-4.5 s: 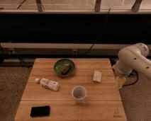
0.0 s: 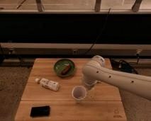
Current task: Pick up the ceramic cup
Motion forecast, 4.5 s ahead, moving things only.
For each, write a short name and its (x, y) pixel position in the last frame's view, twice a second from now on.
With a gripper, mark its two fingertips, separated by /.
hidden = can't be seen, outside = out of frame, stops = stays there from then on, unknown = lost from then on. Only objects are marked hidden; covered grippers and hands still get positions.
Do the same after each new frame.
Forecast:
robot's right gripper: (88, 99)/(79, 83) (88, 100)/(79, 84) (88, 102)/(77, 87) (89, 108)/(76, 91) (90, 111)/(77, 94) (90, 111)/(78, 95) (90, 112)/(78, 97) (88, 110)/(79, 99) (85, 106)/(82, 102) (84, 101)/(83, 100)

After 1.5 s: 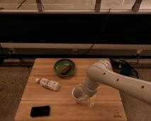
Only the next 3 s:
robot's right gripper: (89, 108)/(76, 91) (90, 111)/(77, 94) (90, 111)/(78, 95) (90, 112)/(78, 97) (88, 110)/(79, 99) (85, 106)/(82, 102) (84, 101)/(83, 100)

